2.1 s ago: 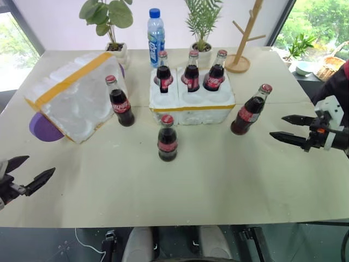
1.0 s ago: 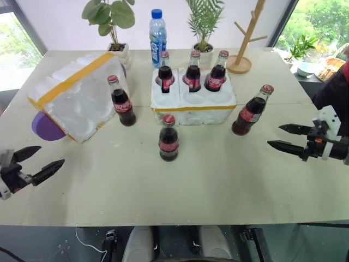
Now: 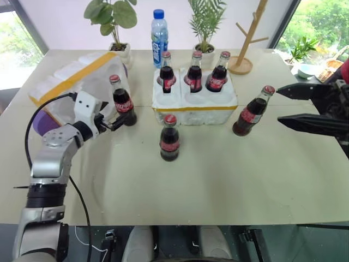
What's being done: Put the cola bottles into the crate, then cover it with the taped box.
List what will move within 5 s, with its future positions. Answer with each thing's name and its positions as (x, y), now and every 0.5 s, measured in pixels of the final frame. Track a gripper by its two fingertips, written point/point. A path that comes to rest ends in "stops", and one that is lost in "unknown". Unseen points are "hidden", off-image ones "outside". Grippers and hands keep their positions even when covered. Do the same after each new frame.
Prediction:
glass cola bottle: (124, 103) (126, 102) (126, 104) (156, 49) (197, 66) (203, 71) (203, 88) (200, 90) stops
glass cola bottle: (170, 140) (171, 139) (171, 139) (178, 138) (176, 138) (176, 137) (172, 137) (173, 137) (175, 137) (173, 137) (170, 124)
glass cola bottle: (252, 113) (253, 113) (254, 114) (261, 115) (260, 114) (260, 114) (255, 112) stops
white foam box with yellow tape: (81, 94) (83, 94) (83, 93) (92, 90) (88, 91) (88, 90) (84, 92) (85, 91) (88, 91) (86, 91) (84, 92)
left gripper: (109, 102)/(128, 115) (122, 98)/(138, 108) (125, 100)/(141, 109) (163, 44)/(177, 57) (203, 68)/(212, 79) (209, 75)/(219, 84) (202, 82)/(210, 100) (165, 71)/(172, 94) (159, 121)/(157, 145) (175, 121)/(176, 143) (172, 113)/(173, 128)
right gripper: (275, 91)/(277, 119) (264, 95)/(263, 123) (259, 94)/(256, 122) (258, 97)/(254, 124) (262, 105)/(252, 131) (258, 111)/(246, 134) (251, 108)/(238, 132) (244, 107)/(234, 132) (240, 106)/(233, 130) stops

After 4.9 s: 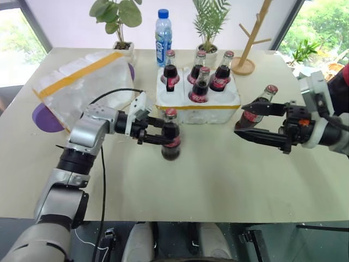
glass cola bottle: (171, 136) (168, 75) (170, 86) (171, 90) (172, 89) (171, 89) (166, 89) (166, 89) (166, 89) stops
glass cola bottle: (254, 112) (255, 112) (255, 112) (255, 112) (256, 112) (256, 99) (256, 64) (238, 54) (232, 67) (227, 80) (225, 87)
left gripper: (172, 125)/(173, 141) (170, 65)/(171, 78) (173, 81)/(174, 94) (168, 80)/(172, 95) (156, 80)/(159, 101) (153, 94)/(152, 118) (152, 88)/(154, 112) (141, 86)/(146, 109) (93, 93)/(102, 116) (44, 100)/(59, 123) (12, 108)/(30, 129)
right gripper: (241, 107)/(233, 131) (240, 108)/(233, 131) (239, 109)/(231, 132) (246, 114)/(234, 134) (262, 117)/(244, 131) (267, 100)/(246, 107) (259, 66)/(240, 74) (241, 55)/(224, 65) (238, 56)/(227, 73) (235, 57)/(230, 81) (230, 63)/(227, 92)

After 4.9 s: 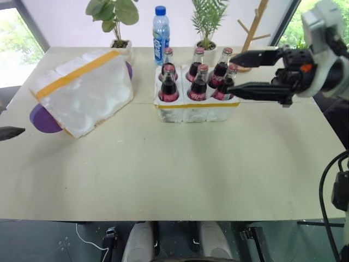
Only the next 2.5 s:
white foam box with yellow tape: (82, 92) (83, 91) (83, 81) (83, 57) (162, 17) (204, 46)
left gripper: (7, 109)/(26, 129) (34, 107)/(48, 126) (48, 98)/(59, 114) (49, 77)/(58, 89) (108, 15)/(112, 25) (149, 38)/(150, 49)
right gripper: (230, 60)/(227, 90) (230, 74)/(227, 103) (236, 84)/(230, 112) (245, 89)/(236, 113) (257, 94)/(247, 114) (268, 99)/(256, 115)

